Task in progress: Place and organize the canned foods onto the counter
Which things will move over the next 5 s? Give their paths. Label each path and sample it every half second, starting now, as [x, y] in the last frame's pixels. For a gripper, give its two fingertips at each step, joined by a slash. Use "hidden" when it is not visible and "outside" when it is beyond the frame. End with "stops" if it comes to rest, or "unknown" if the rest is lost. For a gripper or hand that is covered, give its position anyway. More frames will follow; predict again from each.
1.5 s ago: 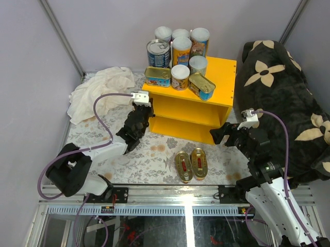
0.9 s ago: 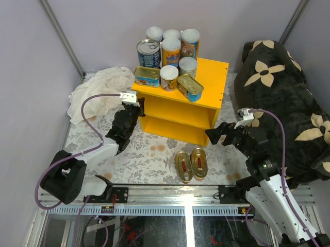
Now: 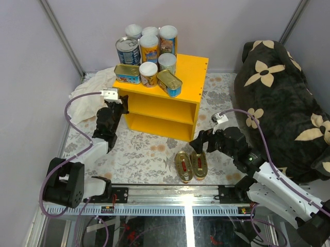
yellow shelf unit: [161, 94] [156, 93] [151, 93] [148, 92] stops
oval gold tin with red label: [199, 164] [199, 164] [199, 164] [199, 164] [199, 164] [197, 164] [198, 162] [200, 160] [202, 160] [202, 160] [202, 137]
large blue can with silver lid: [128, 51] [123, 50] [118, 49] [114, 49] stops
tall white-lidded can: [135, 38] [129, 37] [124, 36] [121, 36] stops
tall white-lidded can: [151, 40] [146, 39] [140, 38] [137, 38] stops
tall can with blue picture label: [168, 40] [163, 39] [157, 39] [154, 38] stops
tall yellow can with white lid: [150, 49] [144, 48] [139, 47] [135, 46] stops
short grey can with white lid: [167, 63] [162, 62] [156, 61] [153, 61] stops
short yellow can with white lid: [148, 75] [143, 73] [138, 72] [135, 72] stops
rectangular blue tin with gold lid: [127, 74] [122, 73] [117, 72] [114, 71] stops
rectangular blue tin with gold lid: [170, 83] [164, 82] [159, 81] [155, 80] stops
robot's left gripper: [123, 94]/[124, 94] [115, 93]/[117, 93] [112, 92]/[113, 92] [104, 93]/[113, 93] [94, 103]/[110, 97] [94, 106]/[109, 99] [95, 106]/[109, 100] stops
robot's right gripper: [190, 143]/[204, 137] [189, 158]/[204, 153] [186, 160]/[201, 156] [186, 166]/[202, 160] [193, 166]/[210, 160] [192, 176]/[209, 169] [191, 170]/[207, 165] [191, 164]/[207, 160] [194, 164]/[211, 161] [194, 164]/[209, 161] [193, 147]/[209, 142]

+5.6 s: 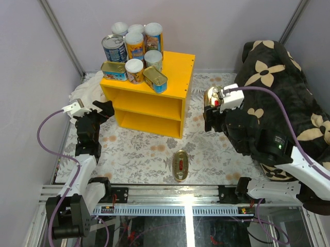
oval gold tin with red label: [214, 105] [203, 77] [204, 58] [198, 60] [187, 62] [180, 63] [180, 65] [177, 66] [176, 66] [175, 66] [173, 66]
robot's right gripper: [204, 113]/[224, 107] [193, 85]/[213, 79] [198, 58]/[217, 55] [190, 67]/[207, 63] [180, 65]/[196, 63] [172, 68]/[188, 66] [169, 66]/[188, 63] [169, 65]/[187, 62] [174, 60]/[189, 59] [179, 58]/[185, 57] [176, 59]/[180, 59]

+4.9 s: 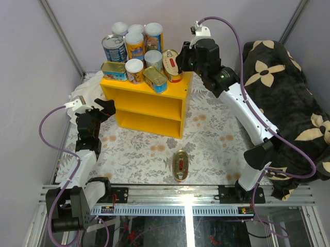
robot's right gripper: [176, 59]/[180, 59] [176, 62]/[180, 62] [174, 63]/[178, 63] [165, 67]/[181, 66] [199, 77]/[220, 76] [193, 149]/[211, 148] [175, 167]/[192, 164] [170, 164]/[188, 161] [168, 165]/[186, 161] [174, 164]/[192, 160] [175, 156]/[192, 151]

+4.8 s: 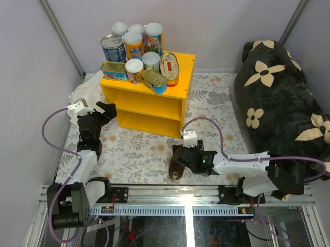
oval gold tin with red label: [177, 166] [177, 166] [178, 163] [180, 156] [180, 155] [179, 154] [182, 156] [184, 156] [185, 148] [188, 104] [194, 58]
robot's right gripper: [177, 157]/[194, 153] [173, 156]/[189, 151] [182, 152]/[199, 149] [187, 141]/[204, 140] [182, 146]/[199, 145] [173, 151]/[191, 150] [175, 158]/[191, 154] [177, 165]/[192, 157] [182, 160]/[194, 153] [181, 116]/[197, 106] [196, 50]/[215, 46]

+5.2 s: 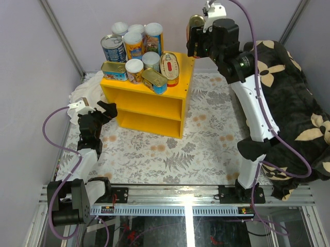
oval gold tin with red label: [197, 37] [191, 49] [187, 54] [187, 55] [186, 56] [185, 57] [183, 57] [182, 57] [182, 56] [183, 58] [183, 59]
robot's right gripper: [188, 44]/[205, 41] [183, 60]/[198, 58] [180, 60]/[195, 58] [180, 60]/[195, 58] [177, 58]/[194, 56] [179, 52]/[195, 51] [181, 53]/[193, 52] [182, 50]/[191, 49] [188, 54]/[193, 54] [191, 57]/[195, 57] [187, 58]/[194, 58]

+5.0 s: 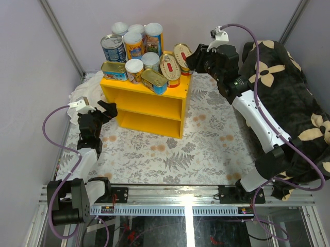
yellow shelf unit: [148, 92] [148, 92] [148, 92] [148, 92] [148, 92] [150, 91] [153, 88] [159, 86] stops
oval gold tin with red label: [170, 70] [170, 70] [170, 70] [170, 70] [171, 70] [172, 68] [176, 65] [181, 61] stops
oval gold tin with red label: [183, 59] [184, 60] [185, 61] [185, 61] [185, 60] [186, 58] [189, 54] [192, 50] stops
large blue can with silver lid: [113, 49] [113, 49] [113, 49] [113, 49] [114, 49] [115, 49] [119, 48] [123, 47] stops
tall white-lidded can: [137, 38] [137, 38] [137, 38] [137, 38] [137, 37] [138, 37] [140, 35] [143, 34] stops
tall can with blue picture label: [154, 38] [154, 38] [154, 38] [154, 38] [154, 38] [155, 37] [157, 35] [160, 32] stops
tall yellow can with white lid: [134, 46] [134, 46] [134, 46] [134, 46] [135, 46] [136, 45] [139, 44] [144, 43] stops
short grey can with white lid: [151, 62] [151, 62] [151, 62] [151, 62] [152, 62] [153, 61] [157, 59] [162, 56] stops
short yellow can with white lid: [135, 72] [135, 72] [135, 72] [135, 72] [135, 71] [137, 70] [142, 68] [148, 66] stops
rectangular blue tin with gold lid: [114, 71] [114, 71] [114, 71] [114, 71] [115, 71] [117, 71] [122, 70] [128, 69] stops
rectangular blue tin with gold lid: [154, 81] [154, 81] [154, 81] [154, 81] [155, 80] [157, 79] [163, 76] [170, 74] stops
robot's left gripper: [100, 110]/[113, 102] [100, 110]/[113, 103] [100, 109]/[113, 102] [106, 102]/[120, 101] [110, 96]/[119, 96] [113, 95]/[119, 95] [120, 95]/[126, 95] [124, 95]/[138, 97] [109, 104]/[126, 100] [111, 119]/[127, 117] [112, 120]/[129, 119]
robot's right gripper: [186, 59]/[194, 59] [183, 62]/[200, 62] [200, 54]/[220, 53] [204, 113]/[221, 109] [180, 126]/[192, 118] [181, 114]/[187, 111] [190, 105]/[195, 103] [193, 99]/[205, 97] [192, 105]/[209, 102] [195, 132]/[211, 131] [202, 133]/[219, 132]

